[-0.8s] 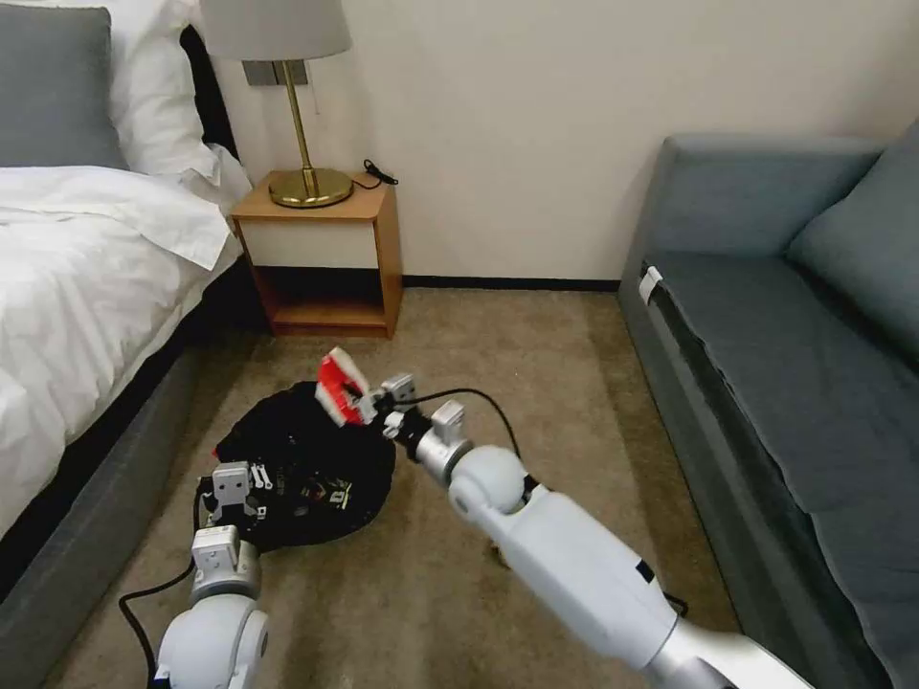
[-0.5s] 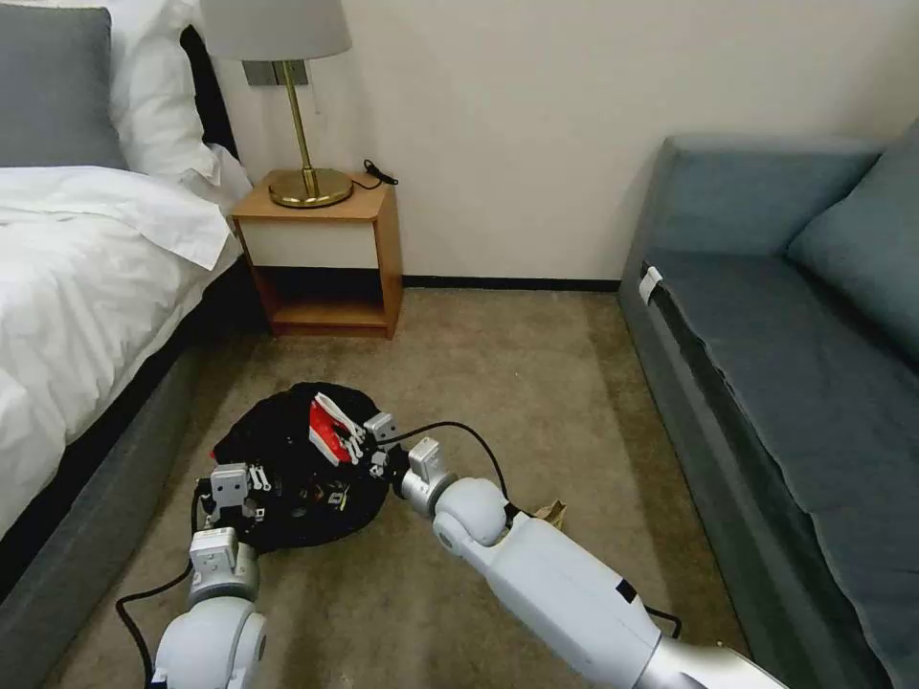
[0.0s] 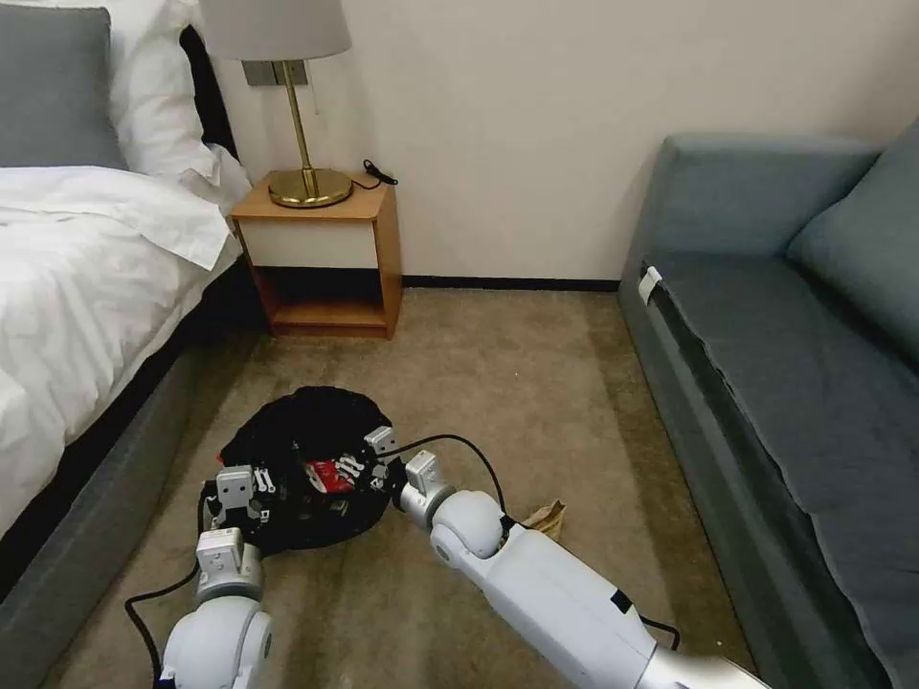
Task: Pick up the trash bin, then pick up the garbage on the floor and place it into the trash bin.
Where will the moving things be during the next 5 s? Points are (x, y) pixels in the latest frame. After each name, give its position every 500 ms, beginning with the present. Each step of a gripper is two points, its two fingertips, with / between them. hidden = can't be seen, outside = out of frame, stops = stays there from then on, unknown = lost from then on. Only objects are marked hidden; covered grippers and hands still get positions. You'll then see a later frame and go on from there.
trash bin with black liner: (306, 468) (303, 471) (306, 472) (309, 473) (311, 474) (314, 476) (316, 476) (315, 476) (315, 475) (322, 476) (331, 478)
red and white wrapper: (329, 475) (333, 478) (335, 479) (336, 480) (338, 481) (340, 483) (342, 483) (341, 482) (340, 481) (346, 480) (353, 478)
crumpled brown paper: (527, 533) (527, 533) (527, 533) (527, 533) (527, 532) (526, 532) (512, 507) (477, 447) (442, 387) (395, 399) (345, 429)
robot's left gripper: (253, 447)/(256, 447) (250, 450)/(252, 449) (252, 449)/(254, 448) (255, 450)/(258, 449) (256, 453)/(259, 453) (261, 455)/(264, 455) (259, 454)/(262, 454) (255, 456)/(258, 456) (258, 455)/(261, 455) (268, 454)/(271, 453) (277, 456)/(280, 456)
robot's right gripper: (350, 431)/(328, 447) (397, 419)/(355, 454) (481, 448)/(452, 493) (501, 501)/(479, 552) (518, 514)/(501, 563) (528, 516)/(512, 557) (519, 531)/(513, 547) (500, 510)/(500, 511) (457, 403)/(457, 403) (389, 387)/(389, 387) (343, 434)/(343, 434)

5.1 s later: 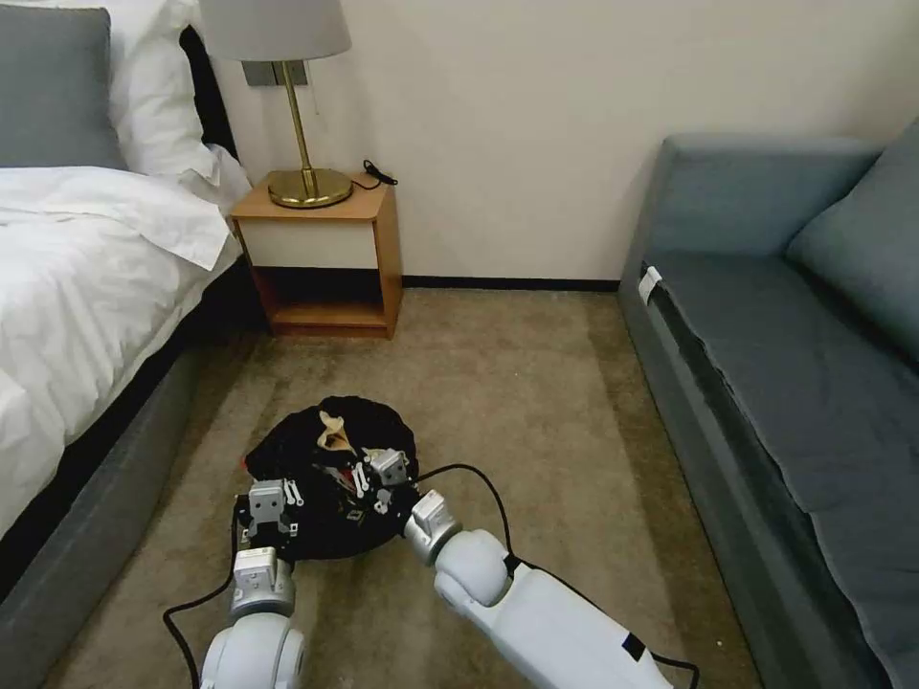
trash bin with black liner: (333, 478) (330, 477) (327, 477) (325, 474) (325, 459) (323, 450) (316, 449) (314, 443) (316, 437) stops
red and white wrapper: (355, 478) (347, 480) (339, 482) (336, 481) (347, 467) (354, 454) (348, 449) (344, 442) (343, 433) stops
crumpled brown paper: (335, 435) (333, 459) (330, 483) (331, 499) (339, 479) (336, 470) (320, 473) (316, 464) (318, 453) stops
robot's left gripper: (279, 457)/(281, 456) (278, 455)/(281, 454) (274, 455)/(277, 455) (272, 457)/(274, 457) (270, 448)/(273, 447) (265, 456)/(266, 454) (261, 465)/(262, 464) (250, 475)/(265, 456) (219, 478)/(261, 440) (216, 440)/(286, 428) (243, 449)/(317, 450)
robot's right gripper: (345, 441)/(345, 442) (361, 443)/(335, 464) (399, 397)/(350, 429) (546, 366)/(501, 377) (598, 401)/(553, 404) (597, 396)/(551, 397) (594, 401)/(549, 403) (581, 405)/(537, 409) (579, 406)/(534, 409) (584, 409)/(538, 408) (582, 417)/(532, 414)

